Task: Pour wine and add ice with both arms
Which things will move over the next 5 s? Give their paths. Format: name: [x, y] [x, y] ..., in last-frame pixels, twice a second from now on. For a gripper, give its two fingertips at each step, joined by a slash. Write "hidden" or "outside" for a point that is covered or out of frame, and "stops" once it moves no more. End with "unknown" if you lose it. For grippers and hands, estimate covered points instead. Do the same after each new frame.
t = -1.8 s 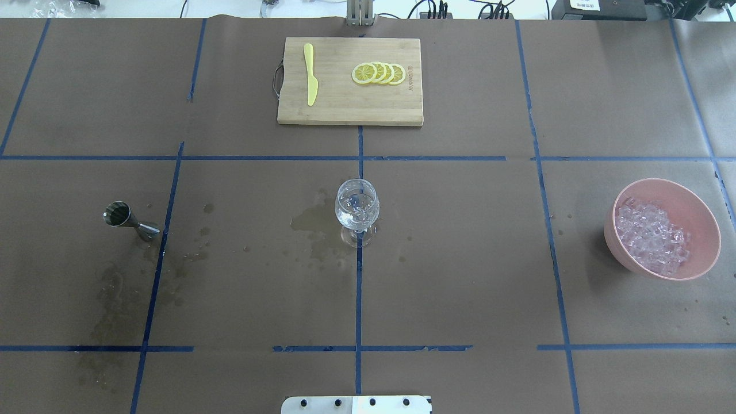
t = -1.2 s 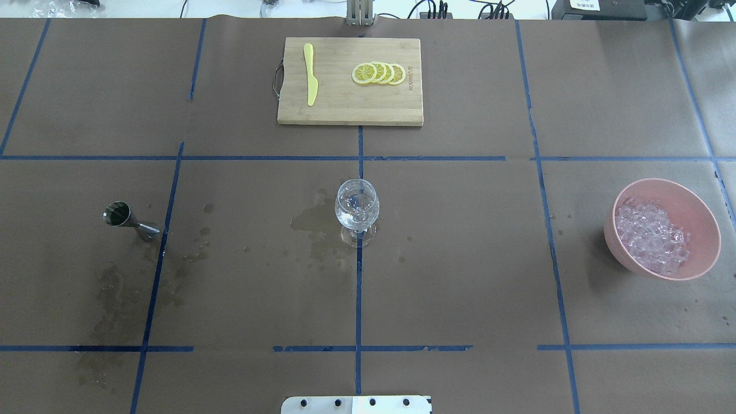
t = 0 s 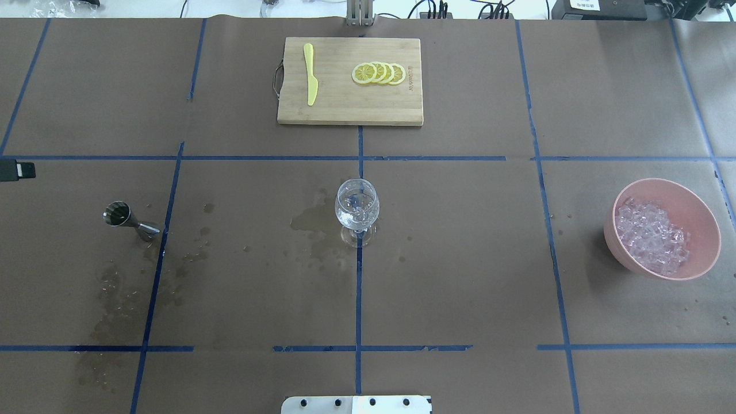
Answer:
robot's left gripper: outside/[34, 169] [39, 227]/[89, 220] [70, 258]/[121, 250] [88, 254]/[137, 248] [99, 237]/[146, 232] [109, 232]/[156, 226] [116, 230]/[158, 225] [114, 228]/[156, 223] [116, 224]/[156, 219] [120, 220]/[156, 214] [124, 217]/[151, 213]

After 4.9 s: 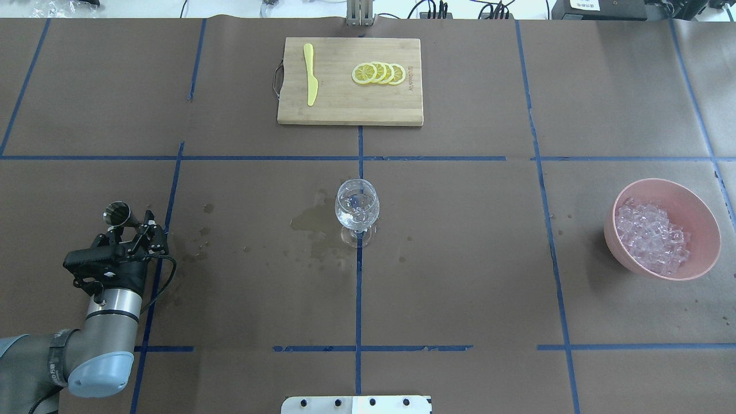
steel jigger: [132, 222] [129, 216] [124, 196] [142, 169] [159, 142] [191, 129] [250, 144] [290, 161] [298, 169] [303, 169] [308, 168]
robot's left gripper: [123, 218]/[152, 214] [133, 212]/[143, 211] [125, 188]/[136, 185] [115, 155]/[127, 152] [151, 132]/[164, 131] [197, 117]/[210, 117] [254, 134]/[268, 135] [289, 160]/[302, 164] [296, 162]/[308, 168] [298, 154]/[307, 162] [299, 153]/[307, 162]

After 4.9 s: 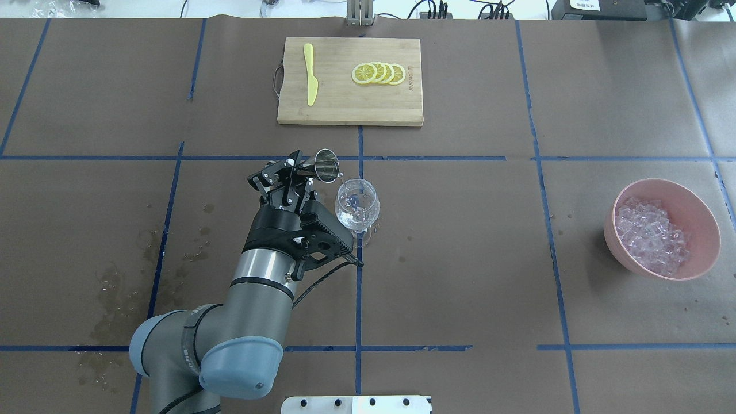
steel jigger: [308, 168] [307, 170] [309, 171] [314, 173] [314, 174] [314, 173] [313, 173] [291, 167] [243, 173] [188, 176] [132, 176]
robot's left gripper: [299, 153]/[307, 161] [301, 153]/[308, 162] [307, 153]/[312, 162] [314, 154]/[316, 164] [314, 156]/[316, 166] [314, 153]/[317, 163] [311, 153]/[316, 163] [286, 150]/[295, 159] [243, 157]/[255, 164] [156, 169]/[169, 177] [112, 165]/[127, 171]
robot's right gripper: outside [728, 157]/outside [722, 162]/outside [716, 163]/outside [710, 164]/outside [697, 170]/outside [676, 178]/[721, 187] [654, 190]/[699, 197] [645, 200]/[691, 206] [642, 207]/[689, 211] [638, 212]/[685, 216]

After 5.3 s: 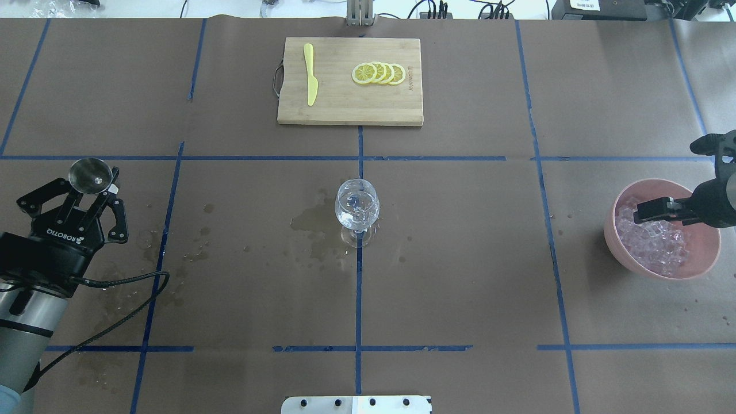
robot's right gripper: [635, 217]/[680, 219] [642, 231]/[685, 226] [637, 244]/[675, 236] [640, 247]/[669, 240] [646, 242]/[673, 235] [645, 240]/[671, 233] [647, 239]/[667, 234] [661, 233]/[661, 233] [658, 230]/[663, 229] [644, 230]/[679, 222] [633, 218]/[674, 213]

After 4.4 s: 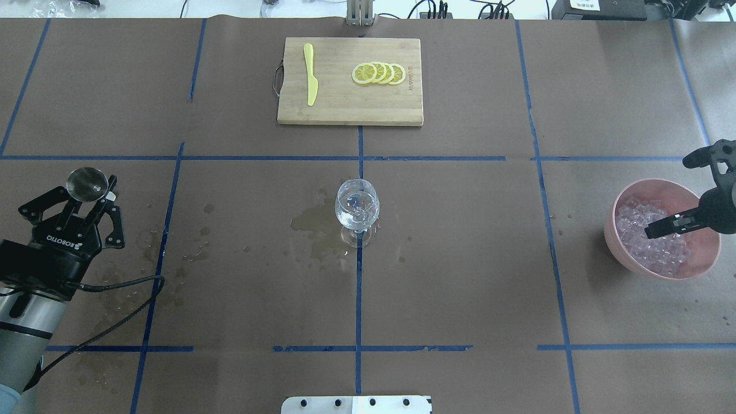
steel jigger: [91, 185] [92, 186] [92, 186] [92, 187] [92, 187] [92, 187] [92, 187] [93, 188] [93, 189] [94, 193] [99, 206]
clear ice cube: [639, 220] [639, 220] [639, 220] [639, 220] [639, 220] [639, 220] [639, 220] [644, 220] [649, 219] [658, 204] [658, 194]
robot's left gripper: [100, 170]/[115, 176] [100, 170]/[115, 176] [101, 171]/[115, 176] [101, 171]/[116, 177] [101, 171]/[116, 177] [101, 171]/[116, 177] [102, 172]/[116, 177] [101, 172]/[116, 177] [102, 173]/[116, 178] [105, 179]/[118, 184] [109, 195]/[121, 199]
robot's right gripper: [647, 232]/[677, 225] [632, 219]/[673, 212] [638, 221]/[681, 219] [638, 221]/[676, 222] [634, 219]/[667, 222] [635, 218]/[666, 222] [638, 218]/[667, 221] [644, 219]/[660, 221] [648, 217]/[660, 219] [656, 203]/[668, 205] [657, 192]/[669, 194]

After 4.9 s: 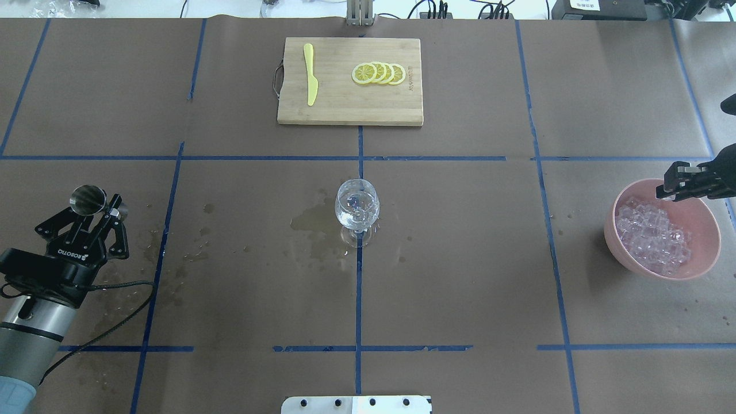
steel jigger: [97, 204] [110, 225] [122, 232] [131, 237] [129, 237] [127, 238] stops
clear ice cube: [659, 195] [656, 188] [649, 182] [641, 177] stops
robot's left gripper: [108, 193]/[120, 196] [122, 215]/[133, 217] [136, 225]/[145, 226] [142, 227]/[151, 228] [138, 228]/[148, 230] [136, 229]/[146, 230] [134, 228]/[145, 230] [129, 228]/[148, 231] [116, 228]/[157, 236] [103, 229]/[147, 239] [107, 233]/[150, 245]
robot's right gripper: [657, 193]/[669, 196] [654, 185]/[667, 188] [646, 180]/[659, 183] [638, 174]/[650, 178] stops

